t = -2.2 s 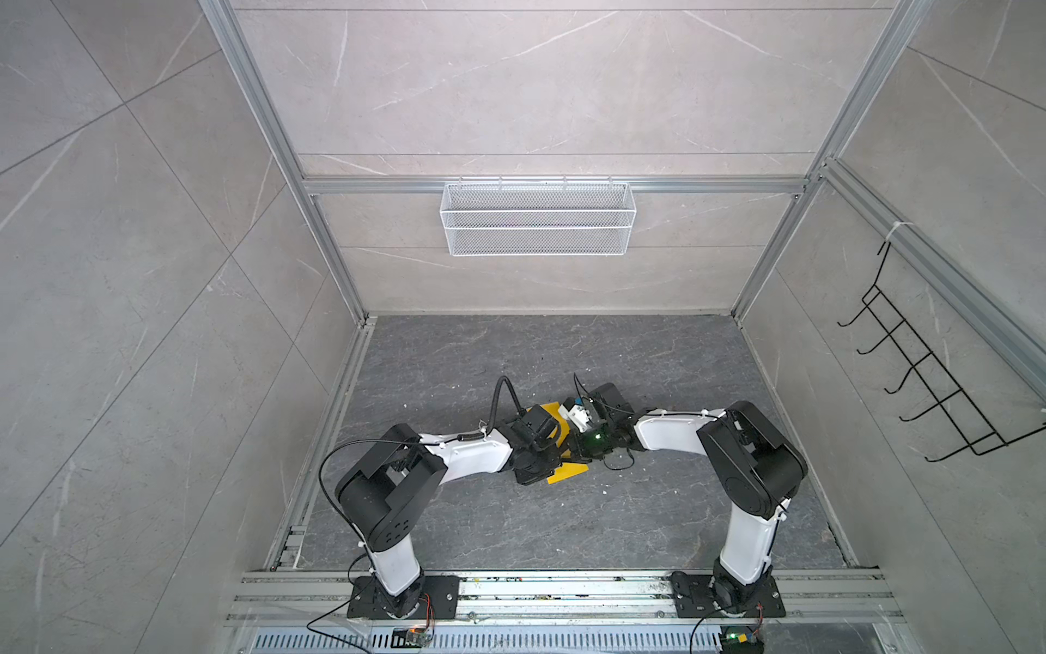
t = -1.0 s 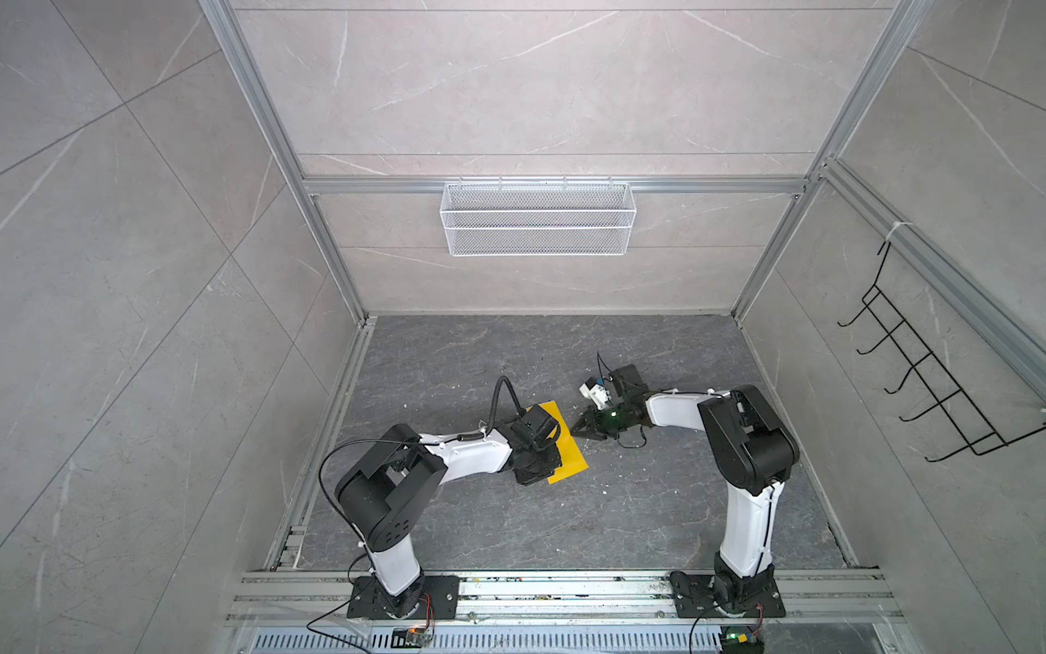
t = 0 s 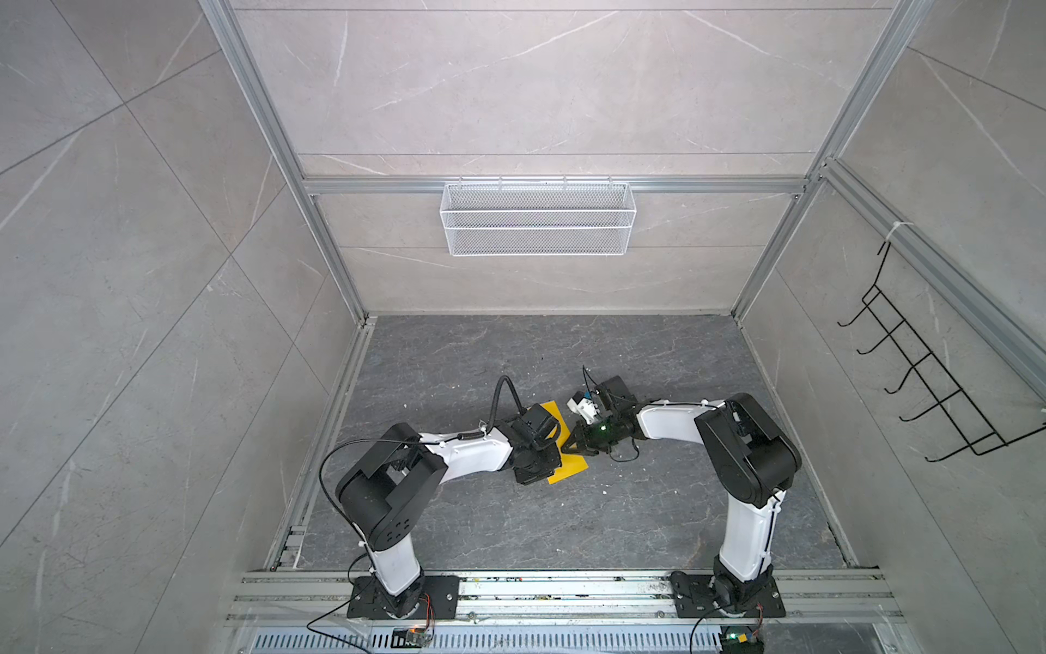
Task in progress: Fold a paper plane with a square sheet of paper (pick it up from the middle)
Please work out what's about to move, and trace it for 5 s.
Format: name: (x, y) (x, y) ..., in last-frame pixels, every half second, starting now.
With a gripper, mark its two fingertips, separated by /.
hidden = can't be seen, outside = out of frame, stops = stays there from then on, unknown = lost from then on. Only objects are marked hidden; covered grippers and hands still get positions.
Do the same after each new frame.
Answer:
left gripper: (554, 468)/(552, 471) (557, 454)/(555, 457) (555, 458)/(554, 461) (554, 467)/(552, 470) (542, 481)/(539, 485) (544, 443)/(541, 446) (542, 440)/(539, 443) (542, 441)/(538, 444) (541, 441)/(538, 445) (541, 441)/(538, 445) (537, 423)/(536, 430)
right gripper: (561, 446)/(562, 451) (561, 446)/(562, 451) (561, 446)/(562, 451) (561, 446)/(562, 451) (561, 446)/(562, 451) (556, 428)/(558, 433) (557, 428)/(561, 435) (556, 433)/(563, 441) (555, 437)/(565, 446) (554, 438)/(561, 446) (555, 427)/(557, 431)

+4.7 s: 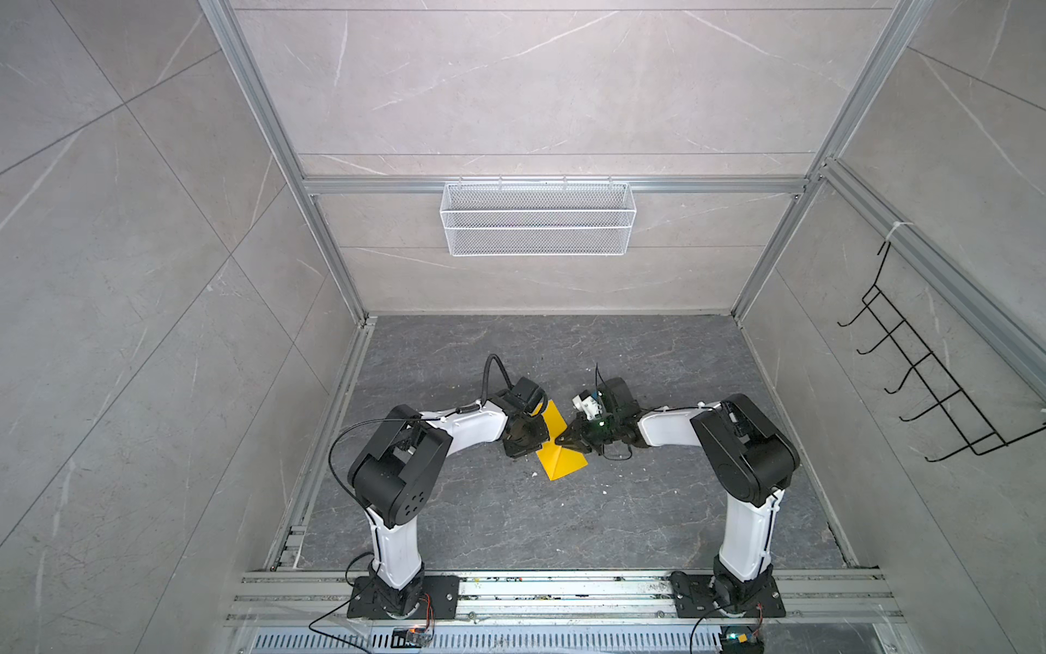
yellow paper sheet: (552, 438) (556, 420) (548, 390) (546, 381) (539, 384) (499, 388) (485, 403) (506, 419) (515, 423) stops
left gripper: (541, 441)/(538, 445) (534, 407)/(534, 417) (545, 392)/(552, 406) (547, 392)/(552, 400) (542, 400)/(543, 403) (507, 400)/(507, 403) (512, 411)/(511, 418) (543, 428)/(540, 435) (526, 427)/(525, 432) (503, 426)/(503, 431) (503, 432)/(503, 436)
right gripper: (554, 440)/(557, 445) (556, 415)/(557, 419) (553, 385)/(555, 389) (552, 379)/(554, 383) (556, 382)/(562, 390) (577, 390)/(583, 400) (592, 397)/(597, 406) (595, 401)/(600, 410) (552, 422)/(556, 429) (510, 428)/(514, 435) (507, 433)/(511, 439)

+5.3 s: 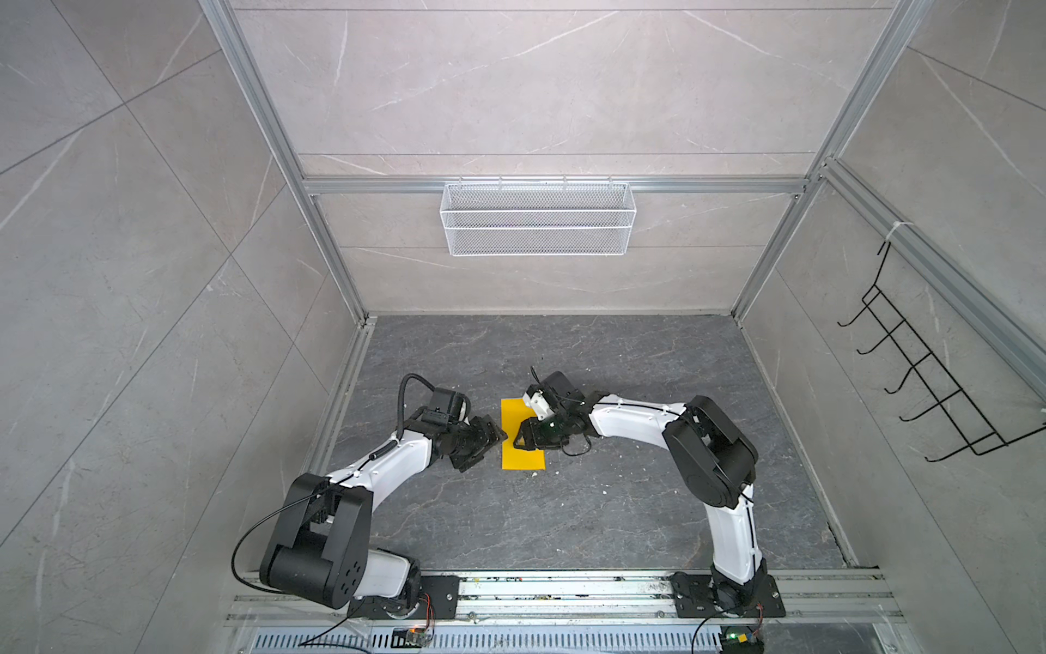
right gripper: (513, 443)/(517, 448) (517, 446)/(520, 451) (518, 447)/(522, 452) (520, 448)/(523, 453) (521, 448)/(525, 453) (525, 448)/(529, 453) (526, 452)/(530, 457) (522, 459)/(527, 464) stops

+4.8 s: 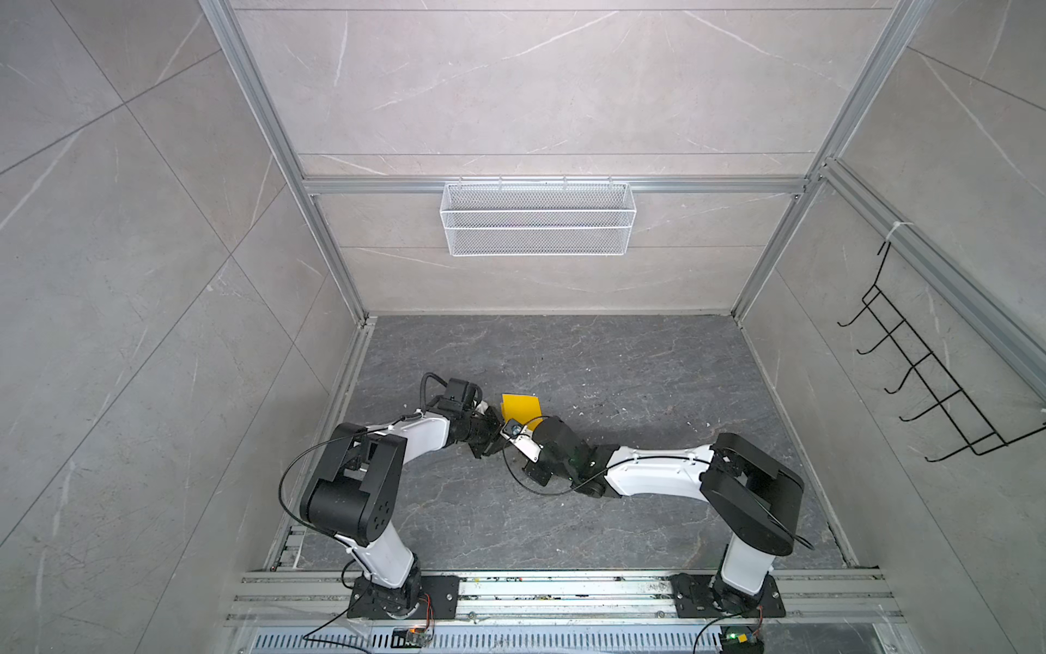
yellow paper sheet: (525, 430) (522, 446) stops

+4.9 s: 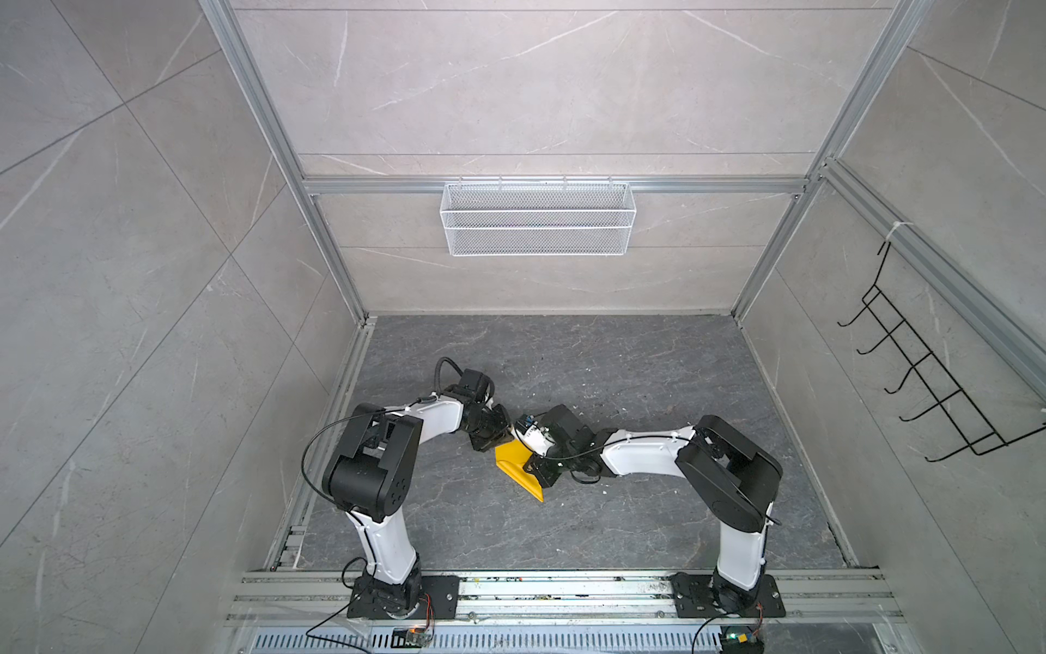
left gripper: (510, 432)/(507, 438) (507, 431)/(504, 439) (505, 430)/(502, 440) (505, 430)/(502, 440) (503, 428)/(499, 437) (503, 449)/(500, 458) (513, 465)/(512, 473) (519, 467)/(517, 473) (517, 470)/(516, 475) (514, 466)/(512, 471) (508, 454)/(506, 461)

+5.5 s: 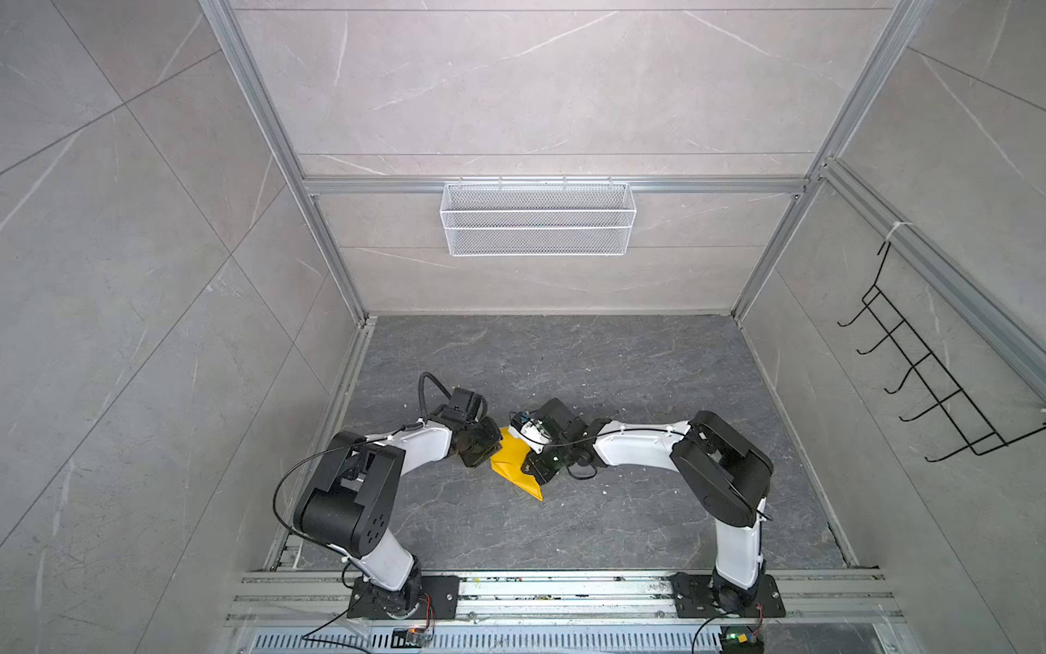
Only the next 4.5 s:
left gripper: (502, 441)/(500, 450) (504, 440)/(501, 447) (505, 440)/(502, 446) (501, 437)/(499, 445) (512, 460)/(510, 467) (515, 469)/(513, 475) stops

